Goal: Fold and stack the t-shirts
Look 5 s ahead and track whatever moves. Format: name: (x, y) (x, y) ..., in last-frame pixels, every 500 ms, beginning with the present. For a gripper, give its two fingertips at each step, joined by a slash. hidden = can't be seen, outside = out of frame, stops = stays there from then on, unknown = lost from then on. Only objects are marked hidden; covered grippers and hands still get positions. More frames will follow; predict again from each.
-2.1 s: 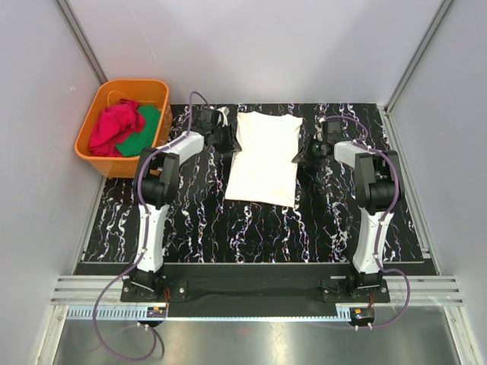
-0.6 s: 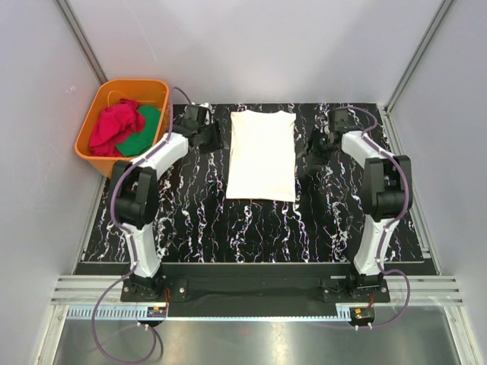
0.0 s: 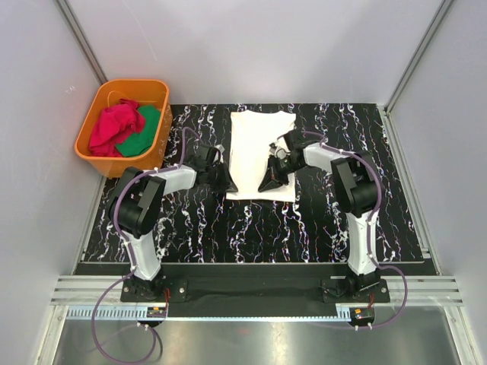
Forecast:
white t-shirt with red Coca-Cola print: (262, 157) (262, 157) (262, 157) (263, 157) (263, 157) (269, 178) (266, 195) stops
robot's left gripper: (236, 190)/(238, 189) (237, 190)/(238, 189) (236, 191)/(238, 190) (218, 193)/(235, 188) (225, 191)/(234, 187) (235, 205)/(235, 205) (222, 238)/(238, 235) (221, 203)/(231, 200) (227, 194)/(236, 191) (231, 194)/(238, 192) (231, 194)/(240, 191)
robot's right gripper: (260, 190)/(260, 190) (268, 201)/(268, 201) (296, 207)/(297, 207) (294, 199)/(301, 207) (292, 194)/(297, 200) (296, 217)/(296, 217) (300, 210)/(310, 217) (297, 191)/(303, 195) stops

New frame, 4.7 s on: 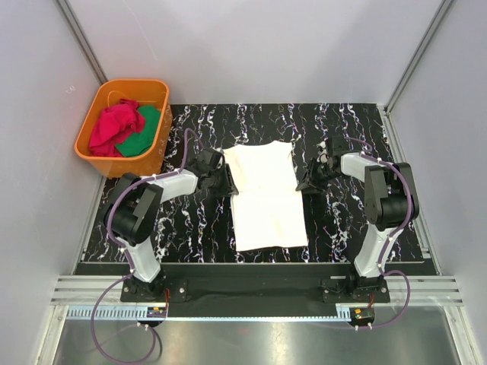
robot's left gripper: (231, 194)/(238, 192) (233, 194)/(238, 192) (232, 194)/(239, 192) (232, 194)/(240, 192) (235, 190)/(241, 189) (235, 191)/(235, 191) (232, 188)/(232, 188) (229, 192)/(229, 192) (222, 192)/(233, 189) (246, 201)/(250, 201) (249, 220)/(252, 219)
robot's right gripper: (297, 190)/(301, 192) (297, 189)/(301, 191) (298, 188)/(302, 190) (298, 189)/(301, 191) (298, 189)/(301, 190) (300, 189)/(300, 189) (299, 186)/(299, 186) (297, 183)/(297, 183) (297, 182)/(300, 183) (281, 200)/(285, 202) (286, 230)/(287, 230)

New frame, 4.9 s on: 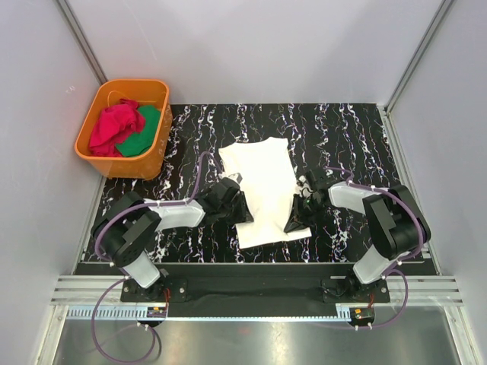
robot's left gripper: (249, 220)/(252, 219) (233, 218)/(238, 218) (222, 227)/(237, 226) (231, 247)/(242, 241) (239, 248)/(246, 241) (234, 252)/(245, 241) (242, 251)/(245, 246) (234, 251)/(245, 239) (231, 253)/(239, 243) (232, 251)/(236, 246) (232, 249)/(233, 247)
robot's right gripper: (286, 230)/(287, 230) (292, 233)/(295, 234) (294, 225)/(308, 230) (300, 230)/(314, 238) (300, 229)/(314, 237) (300, 228)/(314, 236) (300, 227)/(314, 235) (296, 230)/(310, 238) stops

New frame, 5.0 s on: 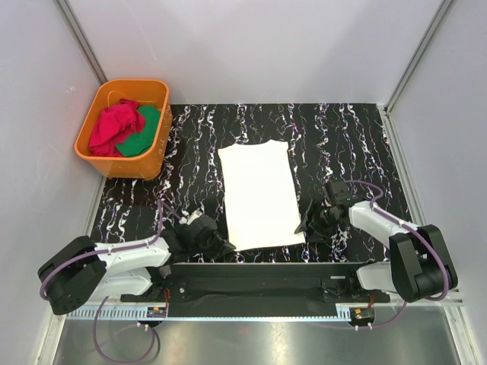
white t-shirt with red Coca-Cola print: (260, 196) (259, 196) (258, 196) (254, 208) (250, 220) (249, 218) (247, 207) (247, 202) (246, 199) stops
robot's left gripper: (232, 249)/(233, 247) (229, 247)/(230, 246) (227, 245)/(227, 245) (226, 261)/(227, 261) (223, 284)/(223, 284) (221, 252)/(221, 252) (209, 219)/(209, 219) (207, 195)/(207, 195) (206, 185)/(206, 185) (203, 179)/(209, 177) (194, 154)/(208, 150)
robot's right gripper: (296, 232)/(308, 240) (295, 237)/(305, 244) (296, 241)/(296, 241) (294, 243)/(294, 243) (292, 269)/(292, 269) (288, 257)/(288, 257) (282, 214)/(282, 214) (279, 193)/(279, 193) (274, 175)/(274, 175) (270, 169)/(272, 170) (276, 155)/(282, 159)

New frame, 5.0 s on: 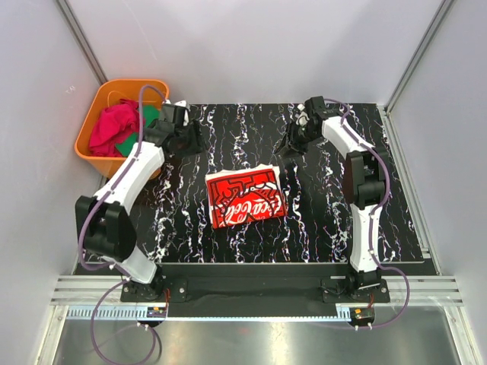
white t-shirt with red Coca-Cola print: (246, 197) (242, 200) (239, 203) (236, 207) (237, 208) (237, 208) (237, 208) (241, 214) (244, 221) stops
robot's left gripper: (193, 153)/(207, 149) (230, 203)/(240, 202) (224, 202)/(236, 203) (203, 175)/(223, 179) (233, 185)/(254, 187) (211, 220)/(228, 218) (206, 231)/(223, 229) (206, 230)/(224, 228) (214, 224)/(234, 223) (252, 213)/(274, 221) (261, 232)/(279, 246)
robot's right gripper: (276, 155)/(282, 158) (271, 159)/(277, 163) (272, 182)/(273, 182) (269, 223)/(274, 226) (274, 202)/(284, 210) (262, 215)/(269, 218) (263, 217)/(271, 221) (265, 220)/(265, 220) (264, 243)/(264, 244) (286, 212)/(287, 213) (282, 218)/(282, 218)

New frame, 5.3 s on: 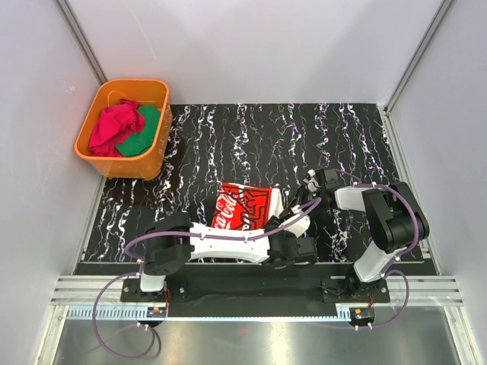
white t-shirt with red Coca-Cola print: (245, 223) (245, 223) (244, 223) (246, 224) (249, 226) (248, 226) (249, 226) (251, 226) (256, 226) stops
robot's left gripper: (260, 235)/(274, 246) (262, 245)/(263, 245) (261, 239)/(262, 239) (271, 246)/(271, 246) (263, 231)/(274, 238) (235, 239)/(238, 239) (232, 249)/(235, 249) (229, 243)/(233, 243) (238, 253)/(241, 253) (243, 259)/(246, 259) (244, 252)/(250, 252)
robot's right gripper: (280, 216)/(280, 216) (279, 217)/(279, 217) (272, 214)/(272, 214) (272, 212)/(272, 212) (278, 206)/(281, 208) (258, 234)/(258, 234) (267, 260)/(267, 260) (276, 257)/(276, 257) (280, 221)/(281, 221) (262, 201)/(262, 201) (269, 191)/(269, 191)

